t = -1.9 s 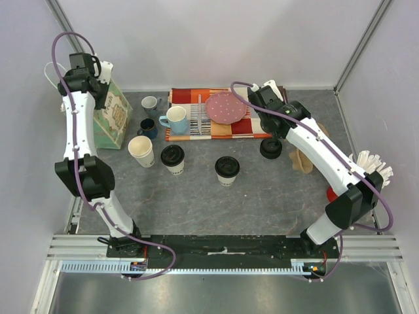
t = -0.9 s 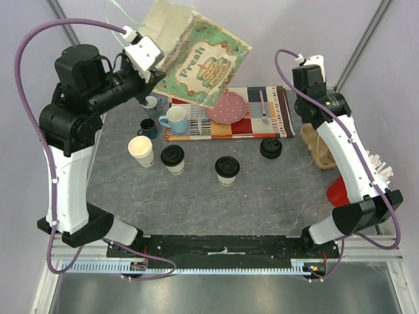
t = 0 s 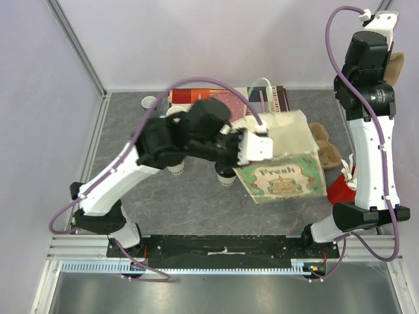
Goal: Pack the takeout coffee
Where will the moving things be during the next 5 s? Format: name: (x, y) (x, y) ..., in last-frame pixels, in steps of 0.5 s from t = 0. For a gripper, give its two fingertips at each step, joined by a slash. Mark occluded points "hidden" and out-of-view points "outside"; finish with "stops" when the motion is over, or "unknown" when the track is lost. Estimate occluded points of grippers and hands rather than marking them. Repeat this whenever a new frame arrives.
green printed paper bag: (280, 158) (276, 173) (275, 177) (275, 177) (270, 175) (266, 173) (264, 172) (261, 171) (255, 172) stops
brown cardboard cup carrier: (386, 76) (380, 78) (377, 78) (375, 78) hidden hidden hidden hidden (332, 98) (322, 98) (299, 105)
white coffee cup with black lid: (227, 171) (227, 171) hidden hidden hidden (212, 166) (212, 165) (210, 164) (209, 164) hidden (209, 164)
robot's left gripper: (252, 162)/(252, 162) (258, 179)/(258, 179) (257, 180)/(257, 180) (248, 177)/(248, 177) (238, 173)/(238, 173) (233, 169)/(233, 169) (236, 174)/(236, 174) (231, 174)/(231, 174) (240, 173)/(238, 184) (250, 155)/(248, 182) (228, 117)/(239, 142)
robot's right gripper: (383, 67)/(383, 67) (379, 70)/(379, 70) (377, 70)/(377, 70) (376, 70)/(376, 70) (371, 69)/(371, 69) (370, 69)/(370, 69) (370, 70)/(370, 70) (370, 70)/(370, 70) (343, 72)/(343, 72) (330, 78)/(330, 78) (315, 92)/(315, 92)

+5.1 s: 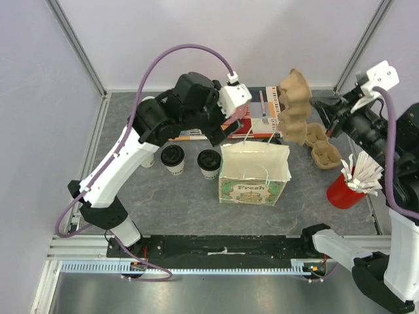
green printed paper bag: (253, 173) (253, 173) (253, 173) (253, 174) (251, 176) (251, 178) (247, 179) (242, 185) (240, 188) stops
brown cardboard cup carrier: (295, 107) (275, 131) (265, 146) (260, 155) (250, 163) (244, 178) hidden (240, 190) (240, 190) (235, 190) (233, 190)
robot's left gripper: (220, 111)/(232, 134) (223, 131)/(234, 148) (226, 144)/(229, 148) (227, 146)/(227, 146) (228, 145)/(228, 145) (231, 147)/(231, 147) (230, 149)/(230, 149) (228, 146)/(228, 146) (227, 146)/(227, 146) (228, 146)/(228, 146) (232, 150)/(232, 150)
robot's right gripper: (312, 97)/(312, 97) (284, 121)/(284, 121) (278, 132)/(278, 132) (267, 141)/(267, 141) (251, 157)/(251, 157) (243, 169)/(243, 169) (234, 177)/(234, 177) (230, 177)/(230, 177) (228, 179)/(230, 176) (225, 184)/(236, 172) (221, 177)/(238, 159)

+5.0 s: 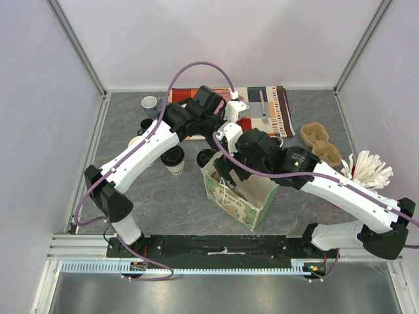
green printed paper bag: (239, 190) (239, 190) (239, 190) (239, 189) (240, 188) (240, 188) (241, 188) (246, 187) (264, 183) (274, 150) (275, 123)
brown cardboard cup carrier: (233, 190) (233, 190) (233, 190) (233, 190) (233, 190) (233, 190) (233, 189) (238, 188) (254, 189) (261, 159) (263, 132)
robot's left gripper: (232, 150)/(232, 150) (232, 149)/(232, 149) (232, 150)/(232, 150) (230, 151)/(230, 151) (231, 151)/(231, 151) (226, 148)/(231, 160) (238, 134)/(238, 152) (240, 145)/(240, 151) (243, 158)/(243, 158) (250, 135)/(250, 135) (253, 98)/(253, 98)
robot's right gripper: (221, 176)/(238, 158) (223, 172)/(241, 153) (223, 170)/(241, 151) (233, 165)/(251, 158) (240, 168)/(258, 163) (246, 159)/(266, 153) (251, 134)/(274, 126) (265, 125)/(290, 119) (289, 113)/(318, 111) (307, 98)/(338, 99) (305, 102)/(337, 102)

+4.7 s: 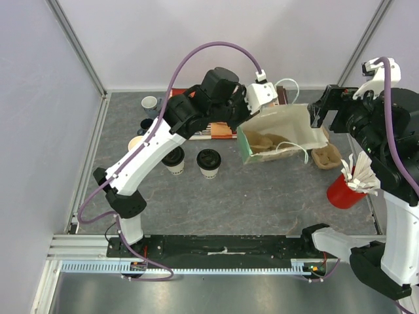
green printed paper bag: (280, 133) (270, 114) (262, 115) (258, 118) (256, 119) (258, 126) (260, 139) (260, 143) stops
brown cardboard cup carrier: (268, 144) (259, 120) (252, 122) (250, 126) (249, 129) (252, 133) (254, 141) stops
robot's left gripper: (252, 116)/(252, 116) (250, 88)/(250, 88) (248, 95)/(248, 95) (244, 105)/(244, 105) (243, 117)/(243, 117) (248, 127)/(248, 127) (247, 138)/(247, 138) (245, 144)/(245, 144) (243, 142)/(243, 142) (244, 142)/(244, 142) (246, 138)/(246, 138)
robot's right gripper: (311, 104)/(343, 104) (307, 104)/(335, 103) (275, 129)/(284, 127) (272, 126)/(276, 125) (266, 143)/(269, 142) (270, 147)/(281, 143) (268, 154)/(274, 152) (268, 166)/(274, 165) (254, 166)/(263, 162) (254, 159)/(260, 156) (253, 160)/(260, 157)

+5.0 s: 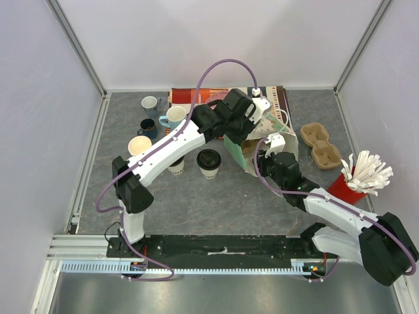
robot's left gripper: (246, 138)/(246, 138) (248, 136)/(248, 136) (251, 139)/(251, 139) (251, 142)/(251, 142) (248, 142)/(248, 142) (248, 145)/(248, 145) (238, 148)/(238, 148) (242, 135)/(242, 135) (244, 137)/(244, 137) stops
robot's right gripper: (253, 160)/(261, 158) (251, 162)/(260, 160) (247, 150)/(258, 149) (248, 150)/(261, 154) (252, 147)/(264, 148) (247, 153)/(259, 149) (249, 152)/(260, 141) (248, 166)/(252, 150) (250, 157)/(252, 141) (249, 151)/(249, 144) (251, 147)/(251, 147)

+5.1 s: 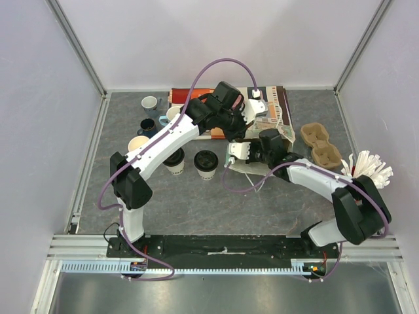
green printed paper bag: (260, 144) (259, 144) (258, 144) (257, 144) (259, 144) (258, 140) (261, 140) (268, 156) (263, 176) (251, 189) (249, 190)
brown cardboard cup carrier: hidden hidden hidden hidden (257, 141) (257, 141) (262, 138) (277, 123) (282, 112) (275, 107) (272, 103)
robot's left gripper: (244, 137)/(244, 137) (244, 137)/(244, 137) (244, 138)/(244, 138) (242, 138)/(242, 138) (243, 137)/(243, 137) (240, 133)/(240, 133) (239, 127)/(239, 127) (239, 134)/(239, 134) (234, 170)/(234, 170) (227, 172)/(227, 172) (224, 151)/(231, 165)
robot's right gripper: (252, 145)/(252, 145) (253, 148)/(254, 141) (256, 157)/(256, 142) (255, 146)/(255, 146) (256, 142)/(256, 142) (258, 147)/(258, 147) (265, 145)/(265, 145) (283, 134)/(283, 134) (297, 123)/(297, 123) (283, 117)/(283, 117) (277, 115)/(277, 115)

